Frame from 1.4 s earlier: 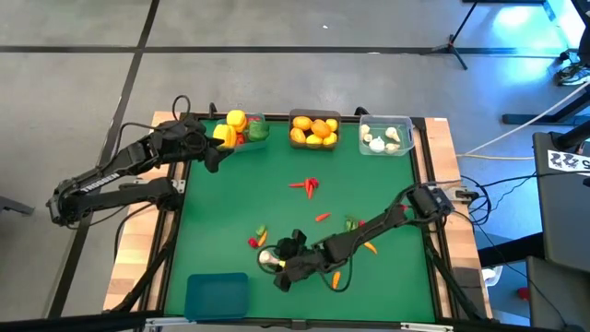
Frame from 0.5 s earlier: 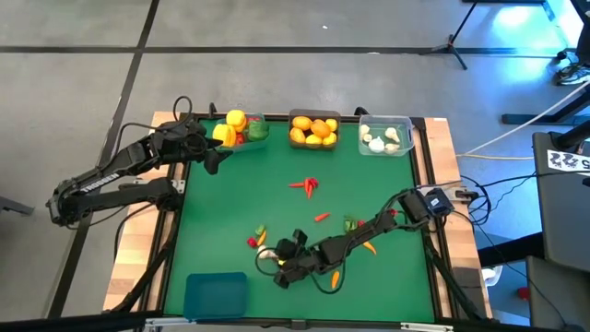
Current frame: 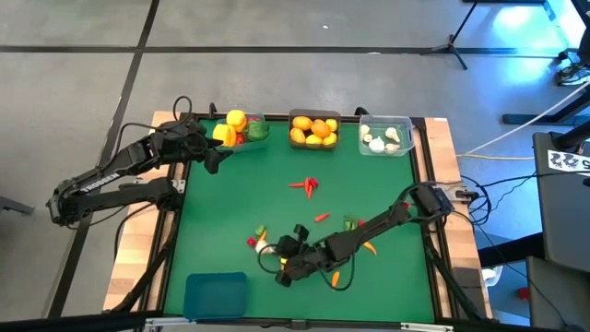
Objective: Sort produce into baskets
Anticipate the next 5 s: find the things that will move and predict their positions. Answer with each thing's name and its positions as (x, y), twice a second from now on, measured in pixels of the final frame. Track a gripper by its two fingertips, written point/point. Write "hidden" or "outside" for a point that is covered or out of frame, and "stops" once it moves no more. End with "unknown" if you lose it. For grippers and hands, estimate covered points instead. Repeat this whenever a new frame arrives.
white mushroom: (265, 247) (313, 205) (361, 163) (391, 133) (381, 134) hidden hidden (382, 136) stops
robot's right gripper: (274, 251)/(274, 250) (303, 205)/(303, 205) (365, 163)/(365, 163) (396, 142)/(396, 142) (388, 138)/(396, 139) (351, 140)/(358, 137) (310, 178)/(313, 167) (299, 188)/(303, 176) (289, 188)/(292, 176) (295, 189)/(297, 178) (297, 186)/(297, 183)

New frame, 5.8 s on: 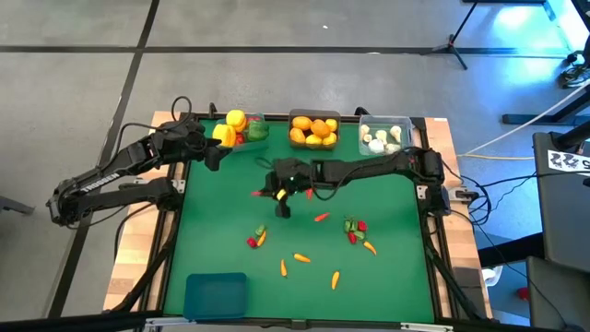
slim red chili: (260, 193) (243, 223) (218, 274) (222, 291) (225, 282) stops
stubby red pepper: (253, 243) (253, 243) (253, 243) (253, 243) (253, 243) hidden hidden hidden (253, 243) (248, 244) (239, 250)
robot's right gripper: (261, 195)/(261, 195) (243, 226)/(243, 226) (220, 275)/(220, 274) (222, 298)/(221, 296) (225, 297)/(221, 283) (226, 246)/(224, 232) (246, 247)/(243, 234) (250, 249)/(248, 236) (254, 249)/(252, 237) (252, 243)/(252, 238) (235, 259)/(234, 252)

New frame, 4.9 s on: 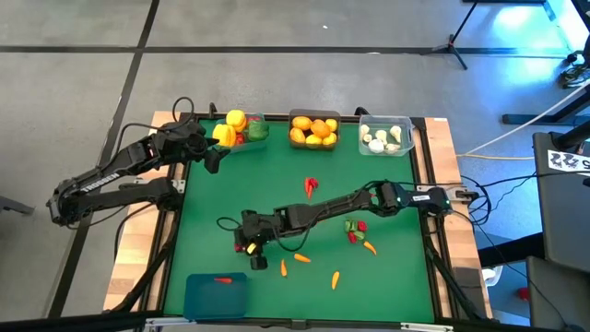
stubby red pepper: (240, 247) (237, 262) (234, 277) (229, 285) (222, 287) stops
robot's right gripper: (237, 253)/(237, 246) (233, 278)/(231, 271) (231, 289)/(227, 282) (234, 291)/(231, 284) (237, 295)/(230, 280) (236, 260)/(232, 244) (265, 238)/(261, 225) (260, 238)/(256, 225) (264, 240)/(260, 227) (263, 235)/(262, 231) (255, 233)/(255, 231)

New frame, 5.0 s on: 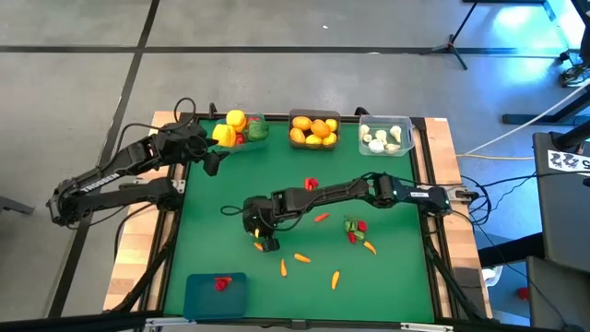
small green pepper: hidden (226, 256) (216, 287) (224, 293) stops
orange chili: (262, 247) (262, 247) hidden hidden hidden hidden hidden hidden hidden hidden (226, 292)
robot's right gripper: (255, 233)/(255, 231) (226, 260)/(225, 258) (216, 289)/(215, 287) (222, 297)/(220, 291) (221, 282)/(218, 268) (245, 249)/(246, 236) (262, 251)/(264, 239) (263, 247)/(263, 245) (251, 248)/(251, 247) (223, 265)/(223, 264) (225, 293)/(224, 290)

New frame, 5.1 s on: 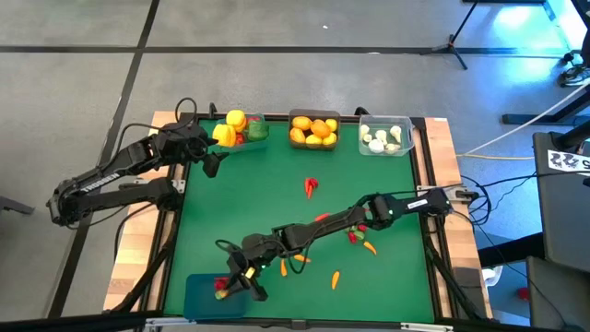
orange chili: (226, 292) (228, 304) (225, 310) stops
robot's right gripper: (226, 295)/(224, 290) (224, 279)/(221, 267) (275, 208)/(273, 198) (308, 176)/(307, 166) (359, 154)/(358, 143) (358, 165)/(361, 157) (336, 179)/(341, 170) (319, 178)/(328, 171) (313, 171)/(323, 160) (312, 183)/(322, 173) (311, 187)/(321, 178)

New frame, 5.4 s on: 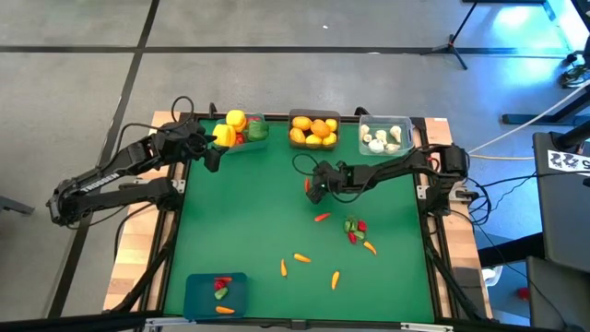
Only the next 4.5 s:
stubby red pepper: hidden (276, 177) (254, 199) (232, 248) (228, 277) (229, 293) (229, 302) stops
robot's right gripper: (315, 184)/(319, 181) (291, 182)/(294, 179) (250, 197)/(251, 192) (230, 262)/(228, 257) (227, 282)/(224, 277) (231, 289)/(223, 276) (238, 239)/(235, 224) (293, 185)/(295, 172) (298, 183)/(309, 177) (300, 189)/(311, 184)

